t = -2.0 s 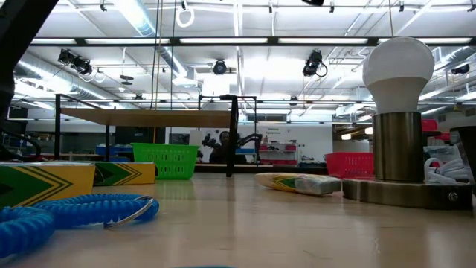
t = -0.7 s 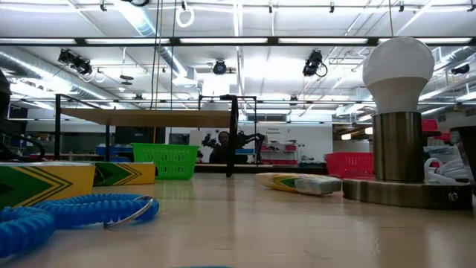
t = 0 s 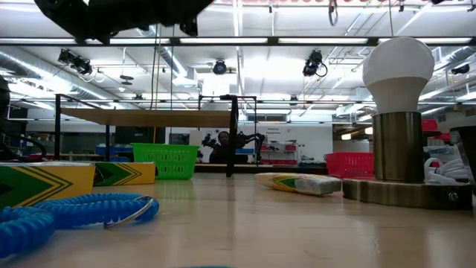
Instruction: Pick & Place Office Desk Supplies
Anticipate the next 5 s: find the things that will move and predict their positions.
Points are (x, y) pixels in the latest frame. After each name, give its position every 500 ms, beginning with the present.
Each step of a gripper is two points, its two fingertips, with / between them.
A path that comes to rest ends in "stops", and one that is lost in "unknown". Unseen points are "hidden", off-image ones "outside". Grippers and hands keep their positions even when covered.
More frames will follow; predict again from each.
blue coil keychain: (93, 211) (93, 211) (93, 211) (93, 211) (93, 211) (93, 211) (93, 211) (96, 210) (117, 203) (162, 170) (205, 87)
red coil keychain: (327, 2) (462, 19) hidden hidden hidden hidden hidden hidden hidden hidden hidden
robot's left gripper: outside outside (226, 3)/outside (224, 23)/(207, 6) (191, 48)/(157, 28) (151, 92)/(105, 61) (158, 153)/(111, 137) (164, 198)/(115, 198) (179, 199)/(162, 204) (194, 188)/(193, 189) (228, 59)/(227, 60)
robot's right gripper: outside (421, 4)/(419, 5) outside outside outside outside/(430, 52) outside outside outside outside outside

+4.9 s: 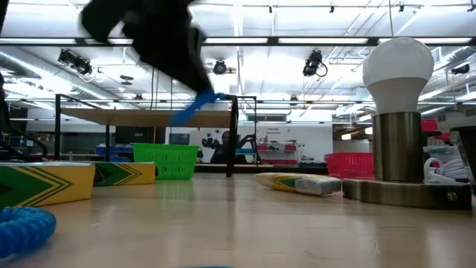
blue coil keychain: (196, 109) (239, 2) hidden hidden hidden hidden (266, 2) (262, 1) (261, 2) hidden hidden
robot's left gripper: (220, 89)/(220, 89) outside outside outside outside outside outside outside outside outside outside

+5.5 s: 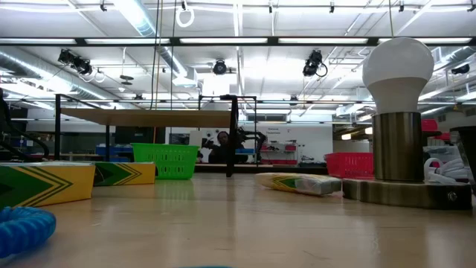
blue coil keychain: (16, 231) (16, 231) (16, 231) (16, 231) (16, 231) (21, 231) (78, 222) (166, 188) (244, 84) (297, 8) (310, 2)
robot's left gripper: outside (215, 5)/(205, 8) (190, 32)/(160, 22) (120, 59)/(33, 8) (97, 123)/outside (126, 213)/(3, 224) (139, 212)/(91, 223) (176, 188)/(175, 188) (231, 52)/(231, 52) outside outside
robot's right gripper: outside outside outside outside outside outside outside outside outside outside outside/(309, 4)

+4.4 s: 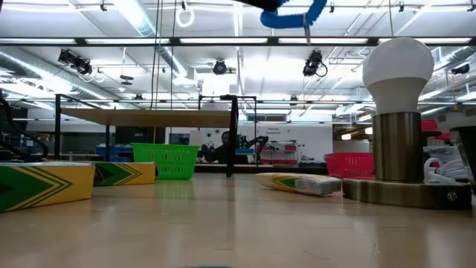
blue coil keychain: (294, 9) (308, 2) (319, 2) (356, 3) hidden hidden hidden hidden hidden hidden hidden
robot's left gripper: (276, 0)/(276, 0) outside outside outside (228, 25)/(215, 34) (187, 58)/(161, 70) (190, 49)/(153, 49) (197, 43)/outside (181, 143)/(33, 44) (204, 222)/(87, 202) outside
robot's right gripper: outside outside/(317, 3) outside/(301, 1) outside outside outside outside outside outside outside outside

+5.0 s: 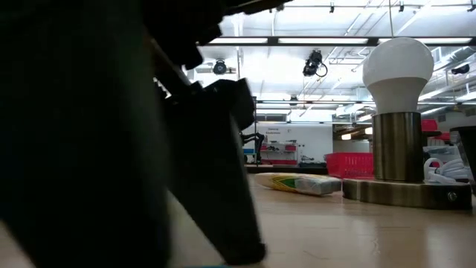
blue rubber band: (205, 266) (173, 250) (86, 259) (74, 261) (81, 258) (106, 250) (93, 261) (93, 261) (93, 261) (95, 258) (107, 227)
small black rubber piece: (259, 252) (266, 249) (225, 226) (219, 223) stops
robot's left gripper: outside outside (220, 175)/(219, 175) (205, 149)/(152, 125) (174, 243)/outside outside (169, 233)/(168, 234) (127, 210)/(56, 218) (139, 262)/outside outside (131, 211)/(131, 211)

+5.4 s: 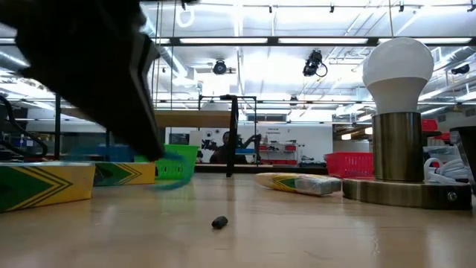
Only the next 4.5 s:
blue rubber band: (126, 167) (198, 61) hidden hidden hidden hidden hidden hidden hidden hidden
robot's left gripper: (163, 148)/(163, 148) (214, 48)/(214, 48) outside outside outside outside outside outside outside outside
robot's right gripper: outside outside outside outside outside outside outside outside (280, 10)/(280, 10) (287, 0)/(287, 0)

